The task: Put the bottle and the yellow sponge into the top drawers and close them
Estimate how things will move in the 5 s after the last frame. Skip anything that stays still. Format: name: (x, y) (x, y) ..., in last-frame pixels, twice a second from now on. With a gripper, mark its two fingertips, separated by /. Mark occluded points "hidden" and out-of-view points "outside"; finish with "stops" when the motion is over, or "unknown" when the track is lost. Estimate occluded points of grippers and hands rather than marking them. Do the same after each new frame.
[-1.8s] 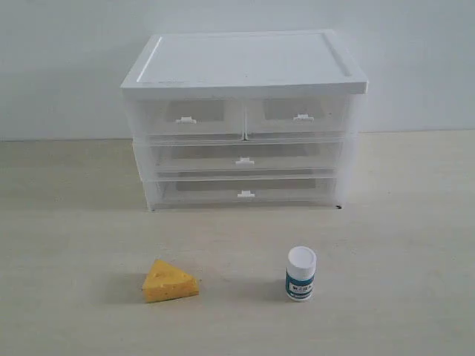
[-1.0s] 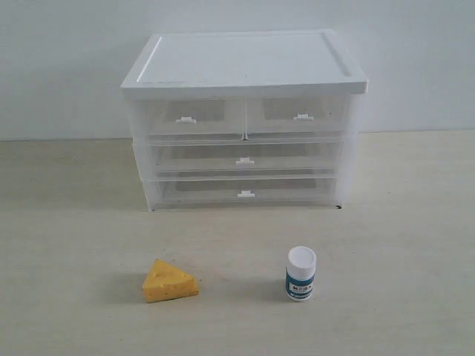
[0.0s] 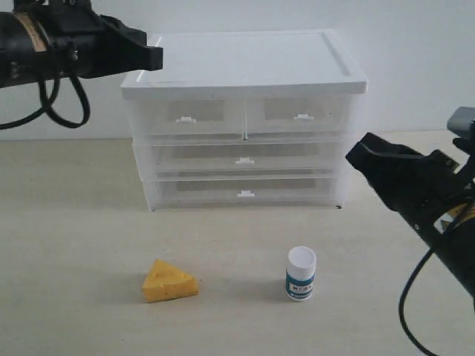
small clear plastic drawer: (295, 113) (295, 113) (295, 113) (295, 113) (295, 113) (295, 113) (295, 113) (302, 117) (310, 124) (315, 129) (314, 126)
white and clear drawer cabinet: (245, 120) (245, 120) (245, 120) (245, 120) (245, 120) (245, 120) (245, 120) (245, 120) (251, 123) (257, 126) (257, 126)
robot's left gripper: (143, 40)/(146, 40) (174, 54)/(176, 54) (144, 70)/(146, 71) (141, 97)/(143, 98) (153, 80)/(155, 81) (157, 78)/(159, 79) (157, 78)/(159, 79) (157, 78)/(159, 79) (157, 80)/(159, 81) (155, 79)/(157, 79) (167, 88)/(169, 89)
robot's right gripper: (365, 144)/(365, 144) (324, 126)/(329, 142) (309, 122)/(316, 146) (310, 124)/(316, 148) (308, 122)/(312, 146) (313, 110)/(314, 135) (299, 118)/(299, 120) (302, 123)/(302, 125) (315, 141)/(315, 142) (313, 138)/(314, 140) (311, 134)/(311, 136)

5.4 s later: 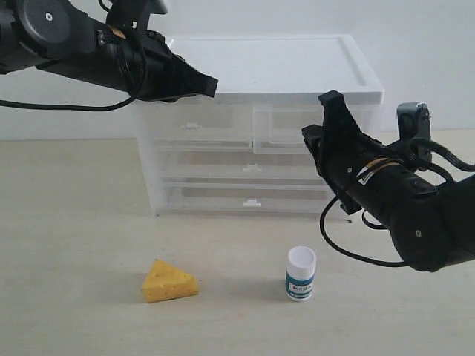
small clear plastic drawer: (312, 124) (323, 141) (334, 156) (338, 161) stops
robot's left gripper: (194, 87)/(197, 88) (199, 81)/(201, 82) (199, 83)/(201, 83) (197, 80)/(200, 80) (185, 71)/(188, 72) (175, 111)/(177, 112) (166, 145)/(167, 146) stops
robot's right gripper: (308, 136)/(309, 137) (314, 158)/(314, 159) (337, 188)/(337, 189) (292, 199)/(315, 231) (204, 257)/(206, 257) (173, 153)/(173, 153) (294, 28)/(294, 28) outside outside (435, 195)/(436, 195) (395, 267)/(395, 267)

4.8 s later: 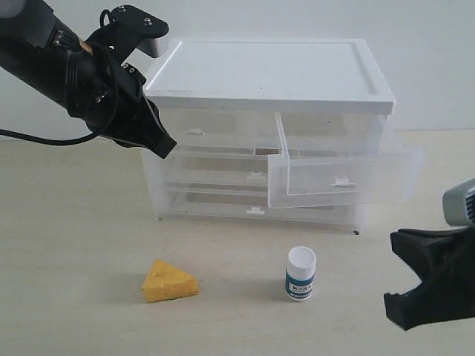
white bottle with teal label: (301, 274) (301, 274) (301, 274) (300, 273) (284, 272) (289, 229) (314, 156) (332, 107) (323, 151) (317, 159) (317, 159)
robot's right gripper: (399, 243)/(399, 243) (335, 295)/(350, 289) (279, 287)/(325, 265) (273, 284)/(305, 269) (282, 283)/(305, 279) (241, 247)/(265, 247) (257, 87)/(276, 107) (321, 86)/(335, 108) (315, 79)/(342, 118) (315, 51)/(331, 65) (271, 95)/(271, 95)

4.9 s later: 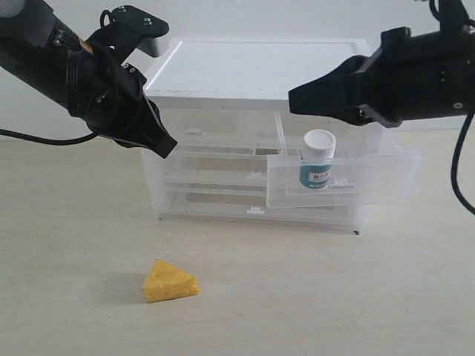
white bottle with teal label: (317, 159) (317, 159) (317, 159) (332, 158) (349, 162) (360, 168) hidden (344, 157) (344, 157) (344, 154) (339, 137)
small clear plastic drawer: (338, 161) (338, 161) (338, 161) (338, 161) (338, 161) (338, 161) (338, 161) (329, 152) (323, 148) (322, 145) (316, 133)
robot's right gripper: (291, 98)/(291, 98) (444, 49)/(444, 49) (327, 129)/(327, 129) (296, 142)/(296, 142) (335, 137)/(335, 137) (358, 125)/(358, 125) (346, 213)/(346, 213) (289, 184)/(289, 184) (296, 181)/(296, 181) (342, 171)/(342, 171) (333, 147)/(333, 147)

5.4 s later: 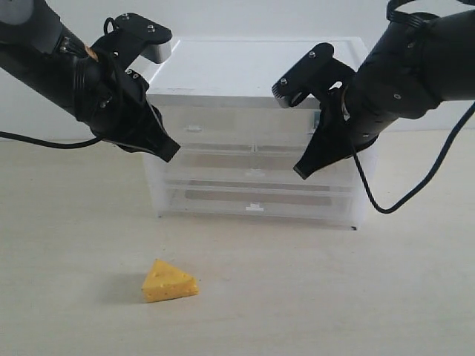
robot's left gripper: (168, 149)/(170, 150) (156, 160)/(158, 161) (146, 146)/(183, 149) (126, 145)/(163, 133) (155, 171)/(180, 146) (206, 119)/(215, 100) (26, 69)/(29, 70) (8, 98)/(10, 101) (44, 126)/(46, 129) (151, 166)/(150, 188) (196, 112)/(196, 140)
robot's right gripper: (333, 144)/(333, 144) (342, 150)/(342, 150) (300, 120)/(300, 120) (293, 111)/(293, 111) (293, 108)/(293, 108) (293, 108)/(293, 108) (295, 113)/(295, 113) stops

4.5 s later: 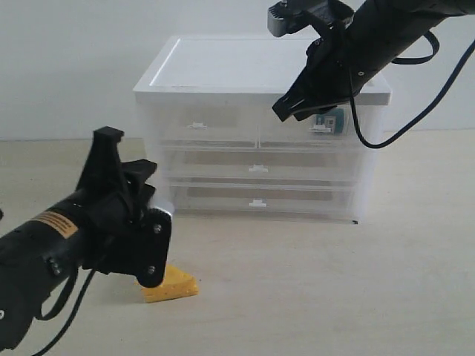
robot's left gripper: (151, 166)/(150, 188) (196, 112)/(196, 140) (201, 107)/(203, 134) (205, 125)/(205, 128) (194, 142)/(194, 146) (179, 172)/(179, 175) (182, 114)/(188, 146) (197, 116)/(200, 145) (204, 110)/(206, 135) (206, 116)/(208, 137) (213, 119)/(213, 125)

